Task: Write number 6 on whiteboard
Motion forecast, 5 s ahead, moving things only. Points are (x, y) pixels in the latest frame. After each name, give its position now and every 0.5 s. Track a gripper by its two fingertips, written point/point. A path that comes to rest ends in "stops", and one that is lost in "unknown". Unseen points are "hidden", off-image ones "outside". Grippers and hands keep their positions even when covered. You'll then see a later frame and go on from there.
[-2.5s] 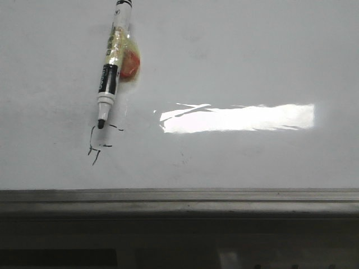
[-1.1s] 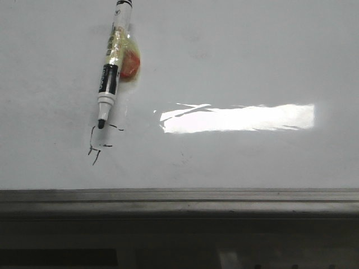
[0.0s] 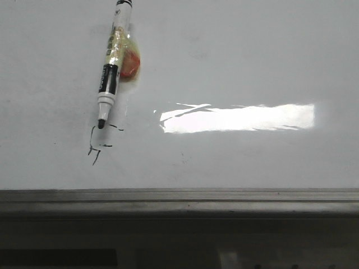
black and white marker with taped red magnet: (114, 61) (114, 61) (114, 61) (114, 61) (114, 61) (113, 60) (108, 59) (117, 36) (125, 42) (124, 43) (126, 39)
left gripper: outside outside outside outside outside (120, 85)/(84, 103) (103, 108)/(85, 108) (119, 77)/(101, 76) (121, 105)/(100, 103) (121, 106)/(100, 104) (123, 101)/(102, 99)

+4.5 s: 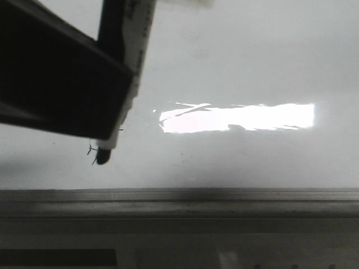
black and white marker with taped red magnet: (124, 43) (126, 39) (207, 13) hidden hidden hidden (273, 4) hidden hidden (238, 5) (239, 9)

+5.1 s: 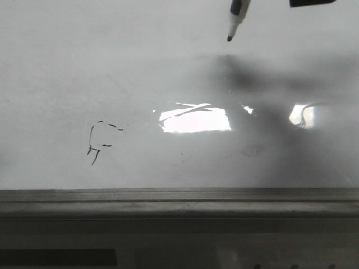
black and white marker with taped red magnet: (239, 10) (233, 27) (229, 37) (230, 38) (231, 39) (254, 29) (218, 18) (171, 21) (165, 24) (165, 26) (156, 27)
left gripper: outside outside outside outside outside outside (99, 18)/(99, 29) (168, 5)/(155, 15) (173, 5)/(157, 14) (173, 7)/(157, 16) (164, 16)/(149, 26)

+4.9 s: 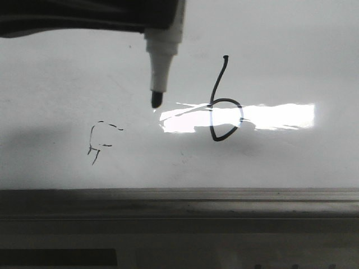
black and white marker with taped red magnet: (164, 27) (121, 29) (107, 63) (133, 63) stops
left gripper: (173, 8)/(157, 18) (127, 50)/(115, 57) (113, 93)/(101, 96) (141, 93)/(128, 97) (155, 86)/(122, 94) (170, 79)/(116, 92) outside outside outside outside outside

